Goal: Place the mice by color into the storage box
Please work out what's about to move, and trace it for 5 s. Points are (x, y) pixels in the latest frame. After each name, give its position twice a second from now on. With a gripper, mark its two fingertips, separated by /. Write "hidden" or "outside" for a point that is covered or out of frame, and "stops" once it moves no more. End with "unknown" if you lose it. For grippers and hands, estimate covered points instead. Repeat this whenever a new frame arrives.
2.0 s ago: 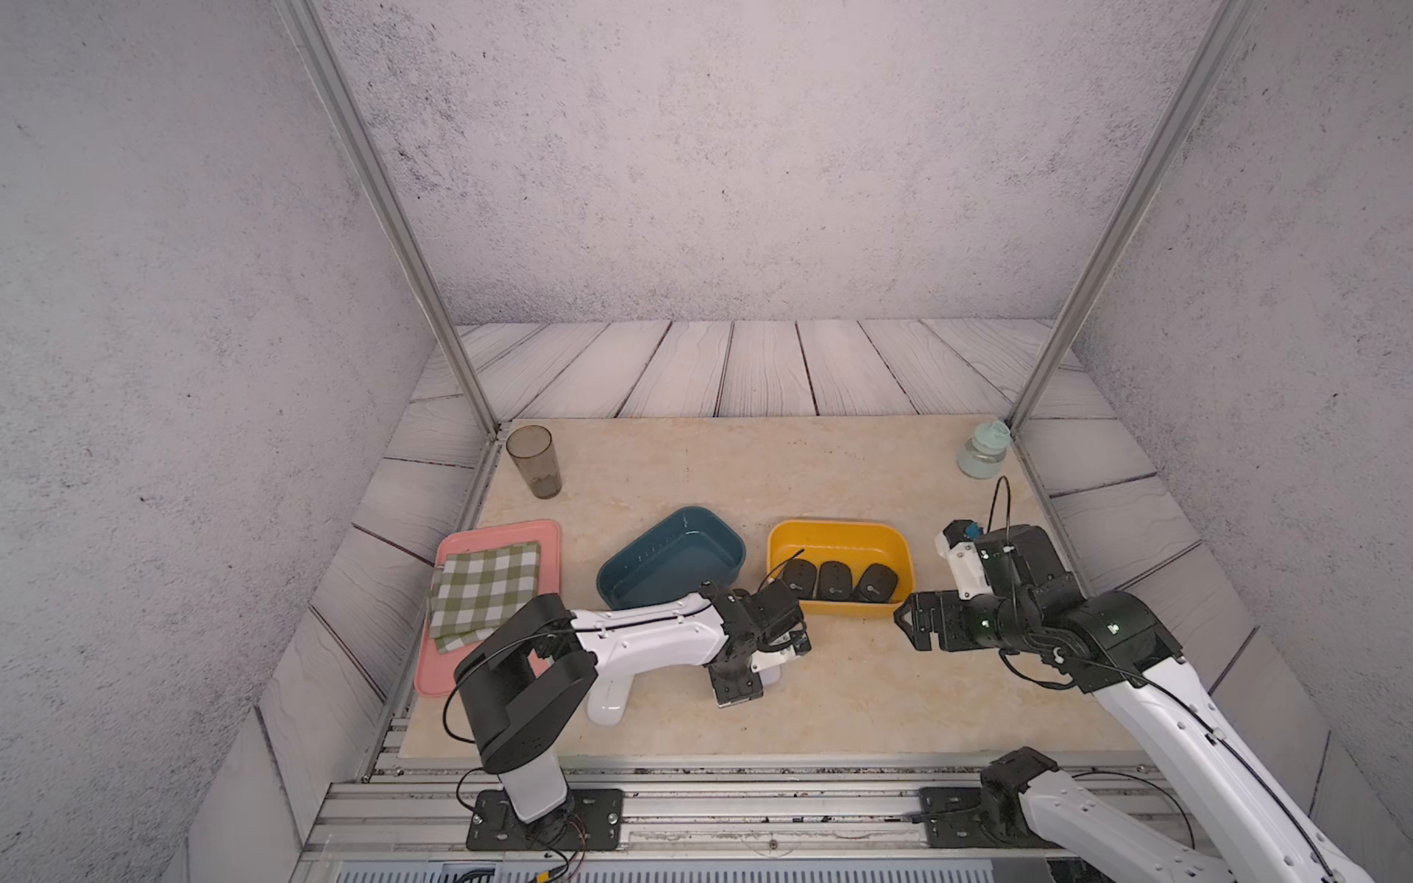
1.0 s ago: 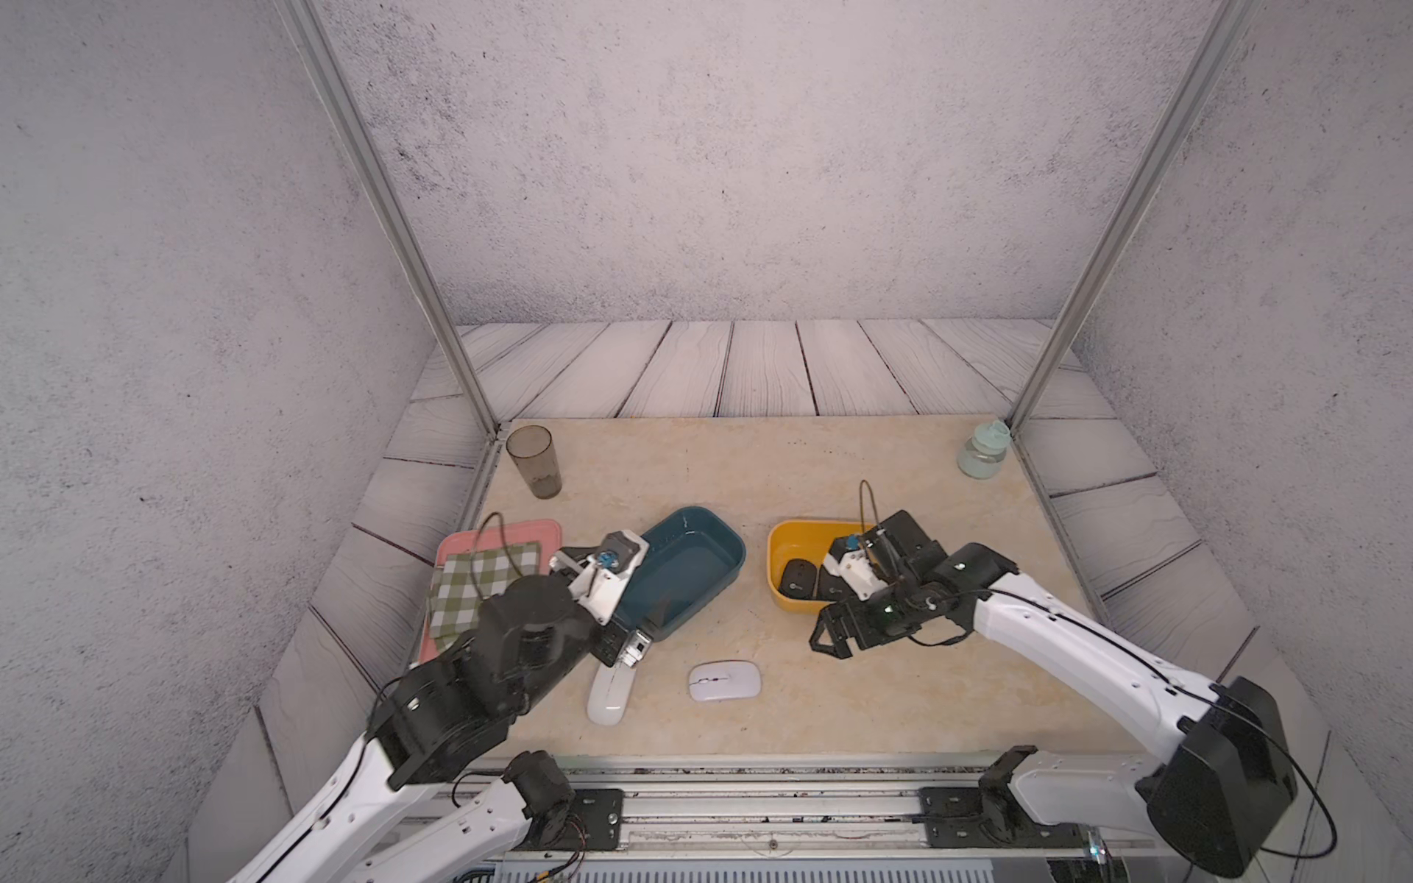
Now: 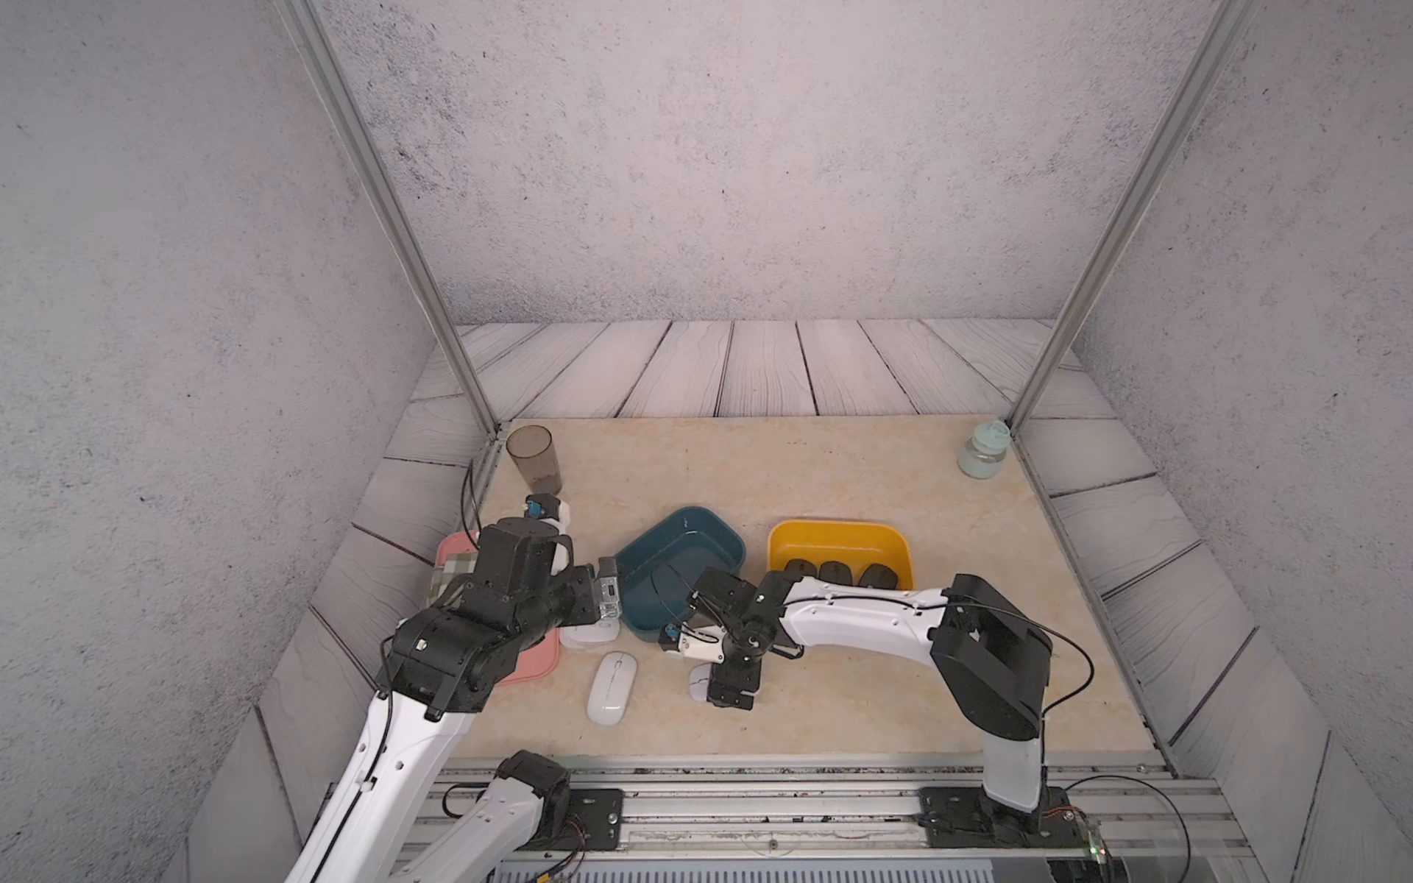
white mouse with dark scroll wheel: (724, 680) (724, 680) (721, 673) (710, 629) (658, 586) (649, 604) stops
robot's left gripper: (556, 579)/(622, 572) (555, 587)/(620, 580) (550, 587)/(613, 576) (534, 592)/(595, 572) (520, 617)/(570, 580) (526, 617)/(573, 578) (528, 609)/(574, 571) (554, 599)/(615, 582) (571, 653)/(638, 648) (569, 688)/(634, 676) (580, 687)/(641, 679)
robot's right gripper: (717, 705)/(725, 647) (719, 709)/(725, 659) (716, 695)/(726, 661) (694, 637)/(717, 609) (633, 583)/(660, 566) (627, 611)/(654, 596) (623, 624)/(660, 605) (671, 542)/(715, 533) (782, 507)/(828, 501) (790, 526)/(835, 520) (791, 532)/(836, 526)

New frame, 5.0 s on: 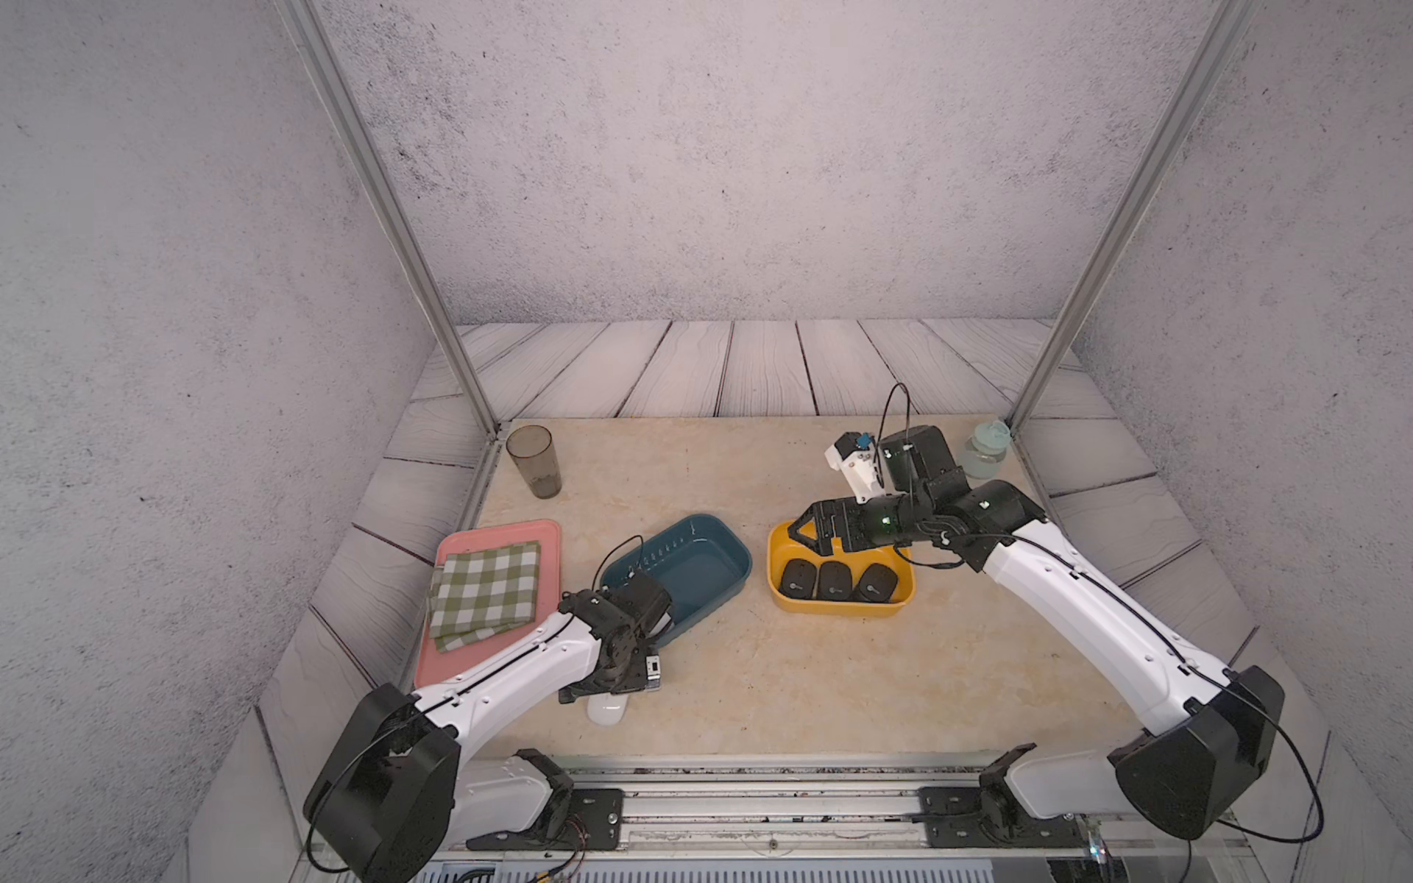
slim white mouse: (612, 687) (612, 687) (614, 687) (616, 662) (640, 610) (668, 584) (680, 583) stops
robot's left gripper: (580, 688)/(641, 680) (595, 693)/(644, 687) (598, 694)/(639, 684) (577, 687)/(616, 665) (637, 600)/(671, 577) (663, 585)/(691, 560) (669, 597)/(697, 568) (665, 591)/(704, 553) (593, 535)/(654, 524) (565, 580)/(601, 631) (578, 606)/(591, 665)
robot's right gripper: (791, 532)/(836, 526) (790, 533)/(835, 527) (791, 542)/(836, 536) (792, 549)/(838, 542) (806, 559)/(853, 550) (823, 576)/(872, 565) (825, 584)/(874, 572) (826, 585)/(875, 573) (826, 587)/(875, 575) (826, 588)/(874, 573) (815, 596)/(859, 581)

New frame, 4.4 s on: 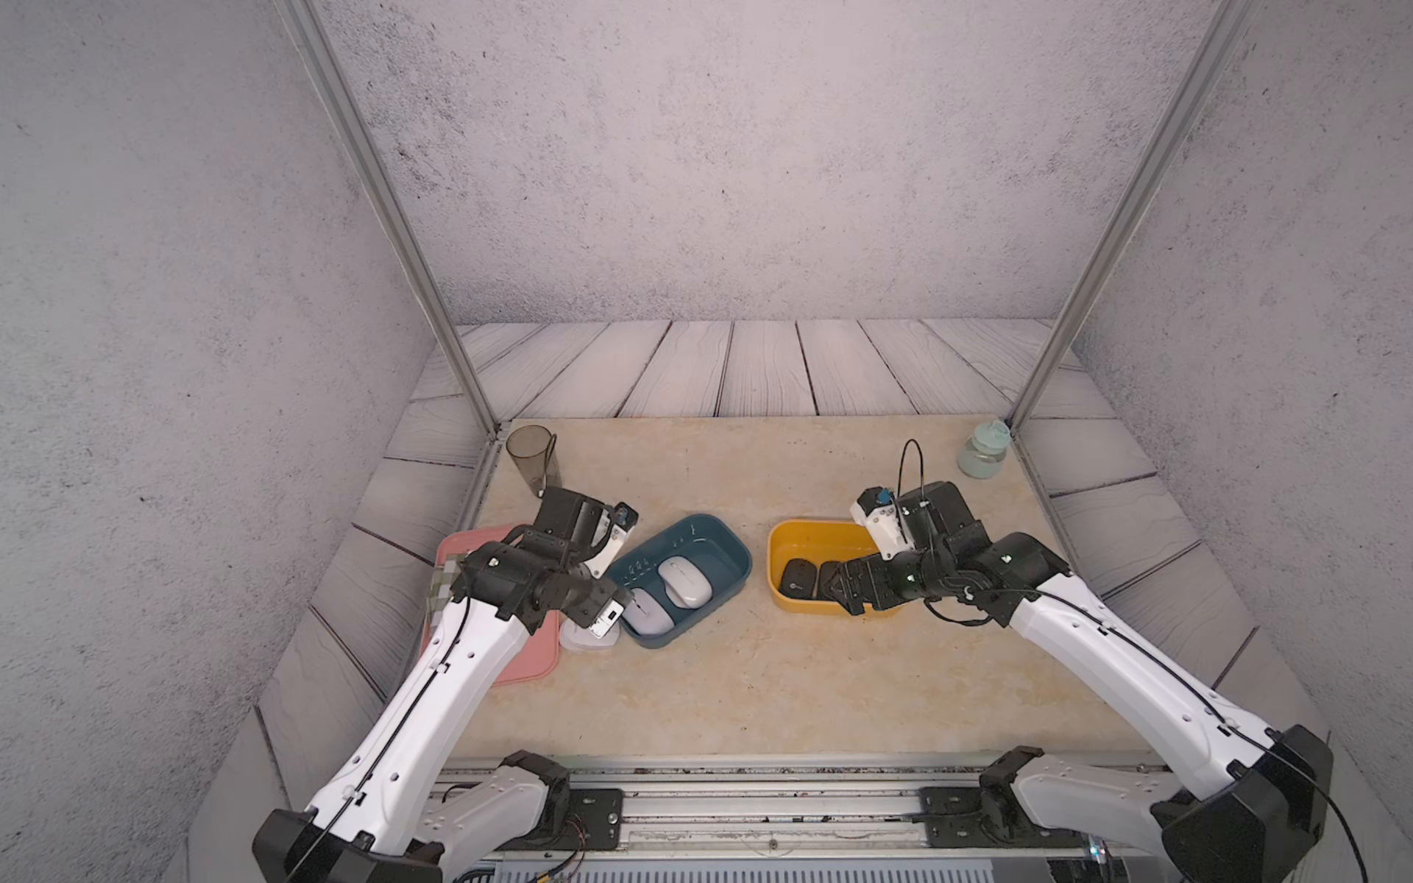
white mouse: (590, 631) (590, 631) (590, 631) (590, 631) (588, 630) (585, 629) (585, 629) (585, 632) (585, 635) (578, 623) (582, 573)
robot's left gripper: (564, 562)/(614, 602) (575, 608)/(592, 666) (576, 602)/(588, 658) (575, 597)/(590, 649) (582, 607)/(596, 649) (583, 609)/(593, 635) (572, 593)/(591, 641) (579, 609)/(597, 656) (581, 621)/(594, 652) (571, 604)/(587, 636) (562, 572)/(589, 602)
robot's right gripper: (826, 588)/(875, 574) (817, 594)/(863, 579) (807, 598)/(849, 584) stops

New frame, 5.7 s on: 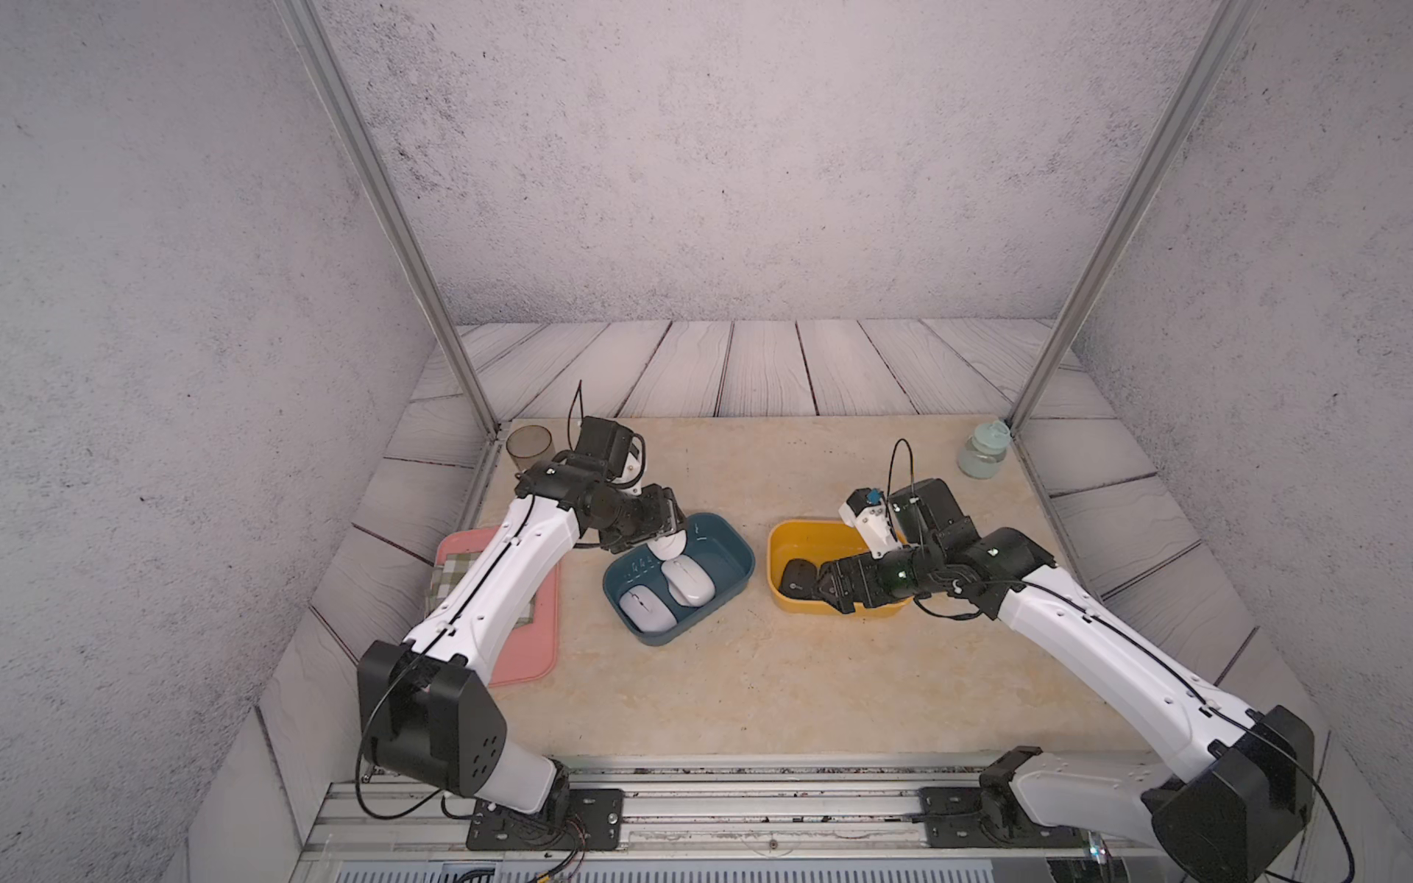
white mouse with dark scroll wheel: (647, 609) (647, 609) (647, 609) (649, 607) (651, 605) (651, 605) (651, 605) (651, 605) (649, 598) (643, 579) (640, 567)
white mouse: (658, 532) (693, 552) (709, 556) (718, 554) stops
teal storage box: (678, 578) (678, 578) (678, 578) (680, 576) (684, 574) (684, 574) (684, 574) (684, 574) (683, 569) (680, 556) (680, 550)
robot's left gripper: (651, 536)/(684, 524) (686, 563)/(714, 541) (699, 565)/(726, 544) (707, 563)/(738, 539) (707, 543)/(745, 514) (598, 498)/(649, 470) (583, 628)/(612, 601) (637, 687)/(638, 686) (672, 647)/(673, 647) (645, 609)/(646, 608) (618, 591)/(626, 583)
robot's right gripper: (814, 590)/(860, 579) (820, 593)/(868, 583) (822, 600)/(870, 589) (823, 605)/(871, 594) (822, 605)/(870, 594) (826, 588)/(875, 576) (810, 567)/(859, 556) (813, 579)/(863, 569) (817, 584)/(868, 574) (823, 591)/(874, 581) (840, 580)/(894, 570)

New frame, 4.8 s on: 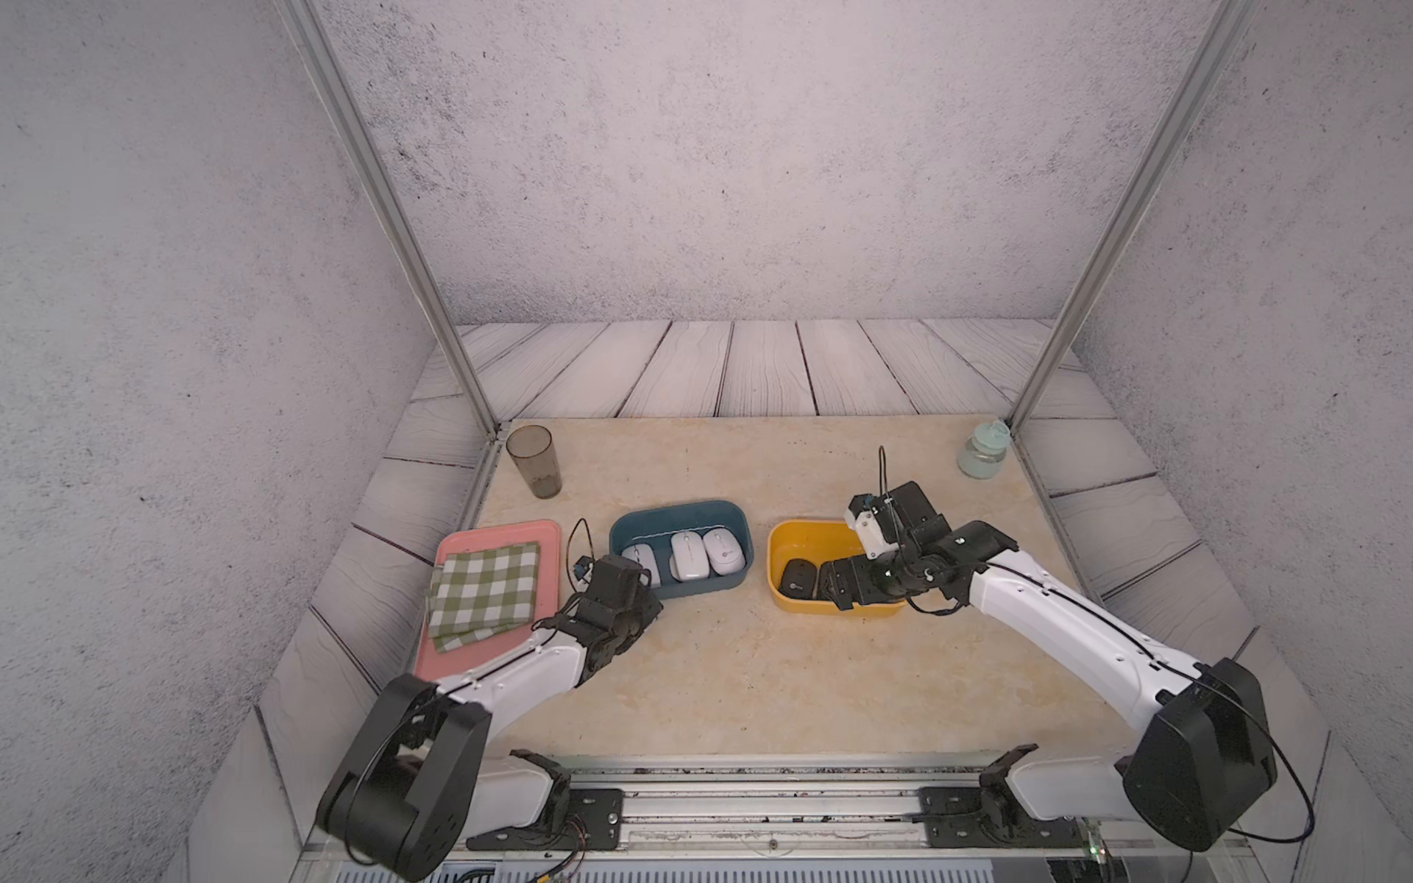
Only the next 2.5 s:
robot's left gripper: (648, 604)/(648, 603) (514, 560)/(563, 522) (493, 537)/(548, 519) (537, 528)/(591, 527) (554, 538)/(605, 540) (552, 537)/(604, 539)
robot's right gripper: (827, 589)/(879, 579) (900, 538)/(958, 541) (960, 543)/(1017, 558) (948, 545)/(1003, 554) (914, 539)/(968, 541) (925, 536)/(981, 541)

